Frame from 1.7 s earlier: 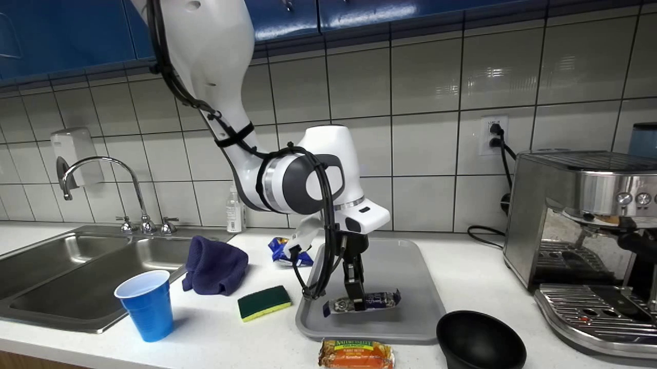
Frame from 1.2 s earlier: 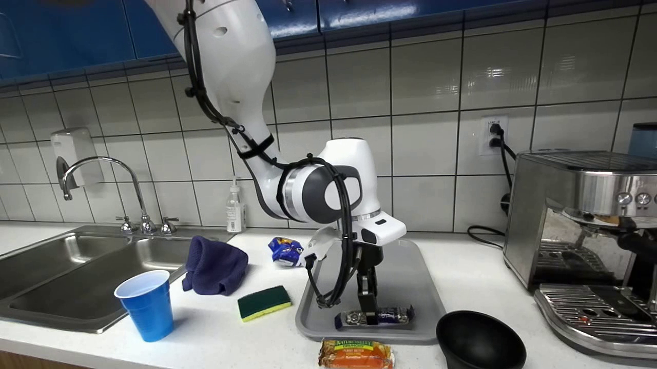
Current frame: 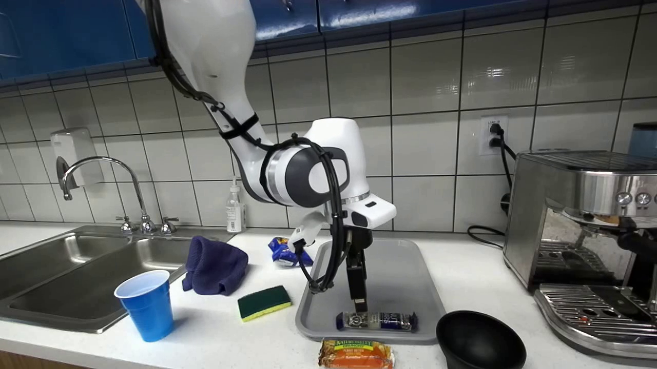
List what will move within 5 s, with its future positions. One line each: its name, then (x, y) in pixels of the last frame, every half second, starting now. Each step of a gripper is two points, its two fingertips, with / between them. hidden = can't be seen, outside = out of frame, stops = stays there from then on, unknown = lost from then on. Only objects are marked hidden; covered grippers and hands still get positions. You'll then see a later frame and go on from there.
gripper: (365, 311)/(360, 285) (333, 298)/(326, 271) (305, 286)/(294, 260) (304, 287)/(293, 261) (302, 284)/(290, 259) (289, 267)/(272, 245) (269, 252)/(244, 234) (249, 251)/(219, 237) (235, 252)/(200, 241) (217, 250)/(180, 242) (200, 250)/(160, 245)

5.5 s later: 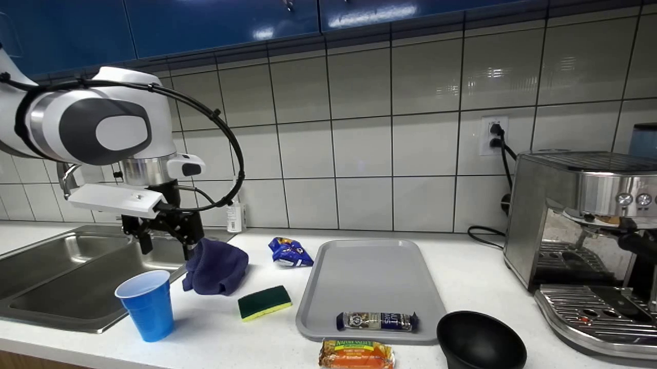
blue plastic cup: (148, 304) (148, 304) (148, 304) (148, 304) (148, 304) (148, 304) (148, 304) (149, 304) (150, 304) (153, 302) (162, 295)
gripper: (189, 256)/(149, 252) (183, 268)/(144, 263) (185, 279)/(146, 274) (193, 289)/(155, 283) (197, 301)/(160, 295) (194, 311)/(156, 303) (193, 316)/(155, 305) (196, 302)/(160, 290) (195, 297)/(162, 286) (186, 295)/(173, 291) (182, 290)/(180, 289)

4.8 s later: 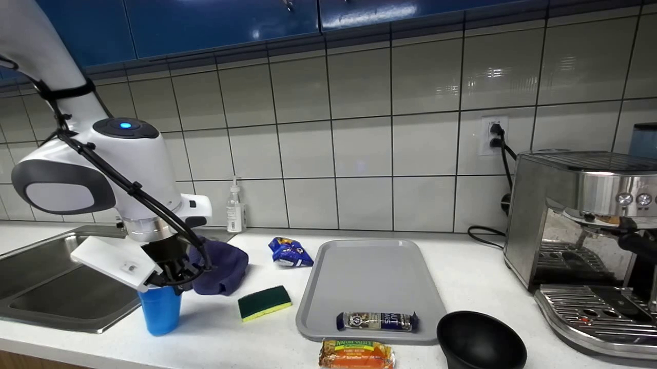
blue plastic cup: (158, 300) (169, 288) (193, 269) (226, 254) (262, 243) (304, 249) (346, 254) (387, 259) (396, 252) (399, 257) (400, 265)
gripper: (181, 293)/(179, 292) (188, 282)/(186, 281) (211, 265)/(210, 264) (242, 252)/(241, 251) (275, 243)/(274, 242) (314, 244)/(313, 243) (357, 254)/(356, 253) (399, 260)/(398, 259) (409, 252)/(408, 250) (405, 253)/(405, 252) (410, 258)/(409, 257)

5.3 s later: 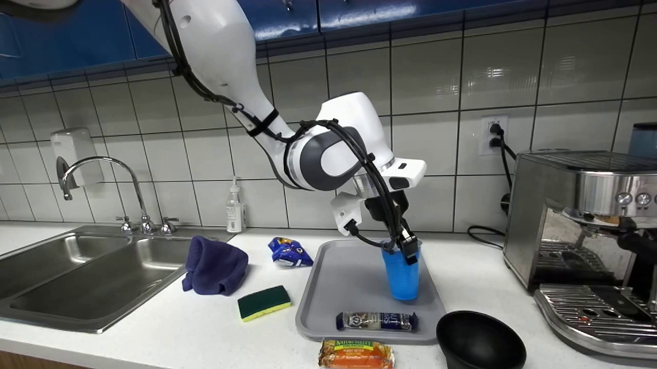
gripper: (414, 263)/(413, 262) (416, 266)/(415, 266) (415, 267)/(415, 267) (417, 271)/(414, 268) (422, 275)/(408, 260) (427, 262)/(409, 243) (423, 255)/(404, 234) (396, 251)/(379, 229) (364, 253)/(350, 232) (336, 254)/(323, 234) (309, 248)/(295, 229)

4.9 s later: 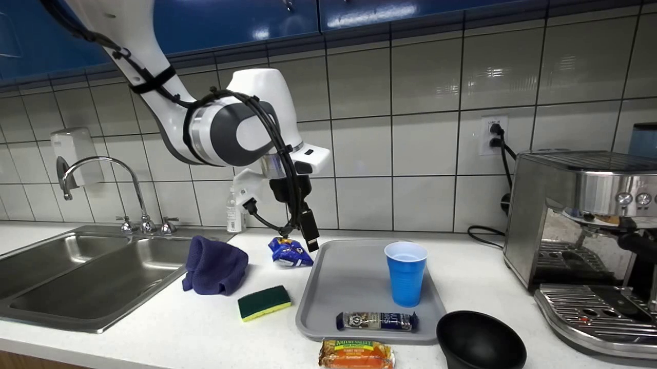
gripper: (316, 249)/(302, 230) (298, 242)/(282, 225) (294, 242)/(278, 225) (293, 241)/(278, 225) (277, 237)/(260, 222) (248, 232)/(229, 219) (246, 234)/(227, 223) (252, 233)/(231, 224) (236, 232)/(214, 224) (224, 235)/(199, 230) (219, 239)/(189, 236)

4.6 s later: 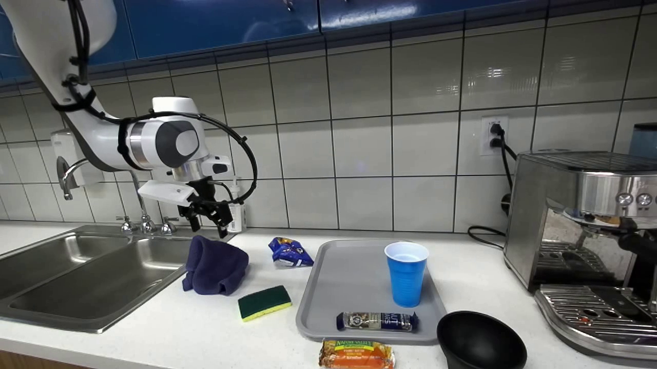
gripper: (224, 236)/(197, 231) (218, 240)/(188, 238) (218, 242)/(187, 240) (218, 242)/(187, 241) (211, 244)/(180, 243) (213, 247)/(183, 245) (217, 248)/(189, 245) (216, 250)/(193, 248) (209, 252)/(202, 252) (207, 250)/(205, 250) (210, 239)/(208, 239)

